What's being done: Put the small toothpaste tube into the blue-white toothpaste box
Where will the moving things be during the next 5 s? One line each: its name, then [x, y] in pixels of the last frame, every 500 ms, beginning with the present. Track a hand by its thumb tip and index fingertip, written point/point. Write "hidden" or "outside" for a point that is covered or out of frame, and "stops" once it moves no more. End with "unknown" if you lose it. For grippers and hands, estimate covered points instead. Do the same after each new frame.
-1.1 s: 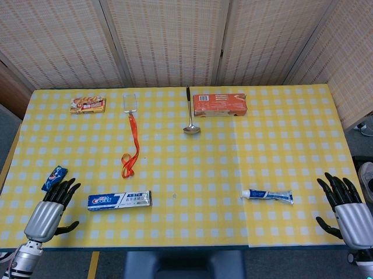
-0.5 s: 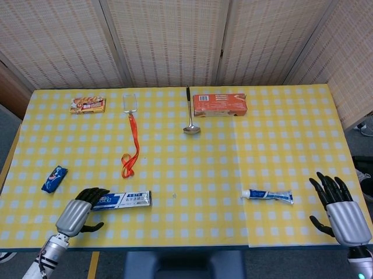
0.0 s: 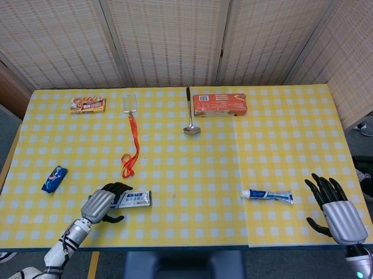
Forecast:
small toothpaste tube: [268, 195] [268, 195] [268, 195] [268, 195] [268, 195] [268, 195] [268, 195] [266, 194] [256, 189] [232, 184] [215, 184]
left robot hand: [124, 217]/[133, 188] [125, 208]/[130, 188] [124, 204]/[126, 184] [122, 205]/[122, 185] [124, 209]/[124, 190] [124, 212]/[124, 191] [122, 210]/[122, 191] [122, 210]/[122, 191] [123, 211]/[122, 191] [126, 211]/[126, 191] [128, 210]/[127, 190]
right robot hand: [307, 218]/[305, 180] [310, 217]/[309, 178] [310, 215]/[309, 177] [307, 216]/[304, 178] [281, 207]/[270, 172] [257, 205]/[249, 185] [256, 203]/[249, 186] [254, 198]/[248, 183] [248, 193]/[245, 180] [233, 189]/[234, 176] [224, 186]/[225, 171]

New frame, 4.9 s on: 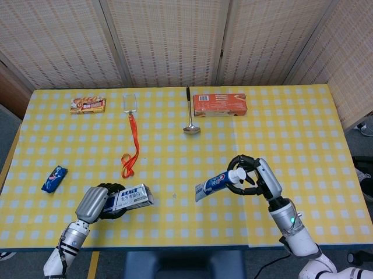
blue-white toothpaste box: [122, 201] [129, 206] [136, 217] [143, 223] [153, 229] [151, 221] [151, 220] [151, 218] [156, 220] [150, 215] [135, 197]
small toothpaste tube: [219, 183] [200, 191] [198, 189] [191, 185] [183, 187] [180, 189] [170, 196] [162, 207] [156, 221] [150, 216] [135, 198]
left robot hand: [126, 209]/[125, 189] [132, 214]/[132, 192] [139, 226]/[140, 201] [147, 231]/[149, 205] [156, 234]/[156, 205] [154, 226]/[155, 200] [154, 224]/[156, 199] [153, 223]/[154, 197] [155, 226]/[151, 196] [149, 220]/[147, 191] [138, 202]/[139, 182]
right robot hand: [227, 185]/[228, 170] [212, 189]/[209, 175] [209, 184]/[204, 170] [203, 180]/[197, 166] [194, 182]/[187, 169] [192, 184]/[185, 171] [182, 190]/[176, 177] [178, 194]/[169, 174] [180, 192]/[163, 153] [208, 184]/[196, 140] [242, 191]/[232, 148]

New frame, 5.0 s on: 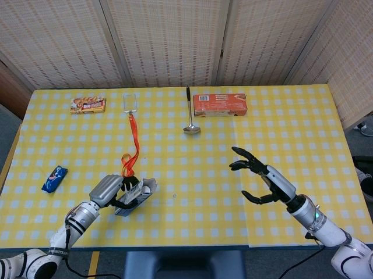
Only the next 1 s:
blue-white toothpaste box: [135, 197] [145, 206] [145, 206]
left robot hand: [138, 202]/[139, 182] [145, 214]/[149, 197] [139, 212]/[147, 176]
right robot hand: [242, 191]/[232, 148] [262, 192]/[260, 149] [280, 194]/[274, 160]

